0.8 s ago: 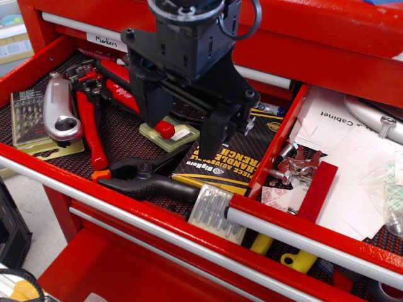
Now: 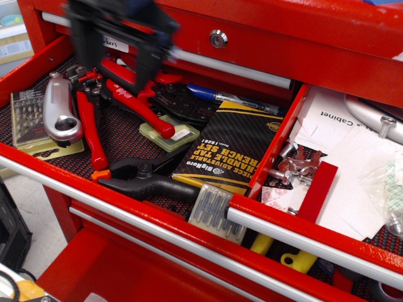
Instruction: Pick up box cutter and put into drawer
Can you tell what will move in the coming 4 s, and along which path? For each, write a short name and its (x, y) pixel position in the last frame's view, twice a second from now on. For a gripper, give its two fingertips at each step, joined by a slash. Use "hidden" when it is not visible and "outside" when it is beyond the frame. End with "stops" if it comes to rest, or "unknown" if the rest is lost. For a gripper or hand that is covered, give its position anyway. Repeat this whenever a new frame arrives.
silver box cutter: (61, 109) (61, 109) (61, 109) (53, 113) (39, 120) (85, 90) (164, 68) (294, 132) (352, 141)
black robot gripper: (89, 69)/(141, 90) (53, 63)/(99, 74) (41, 87)/(82, 95) (34, 101)/(71, 108) (31, 109)/(64, 115) (64, 79)/(106, 86) (125, 62)/(169, 64) (242, 115)/(289, 113) (296, 120)/(344, 115)

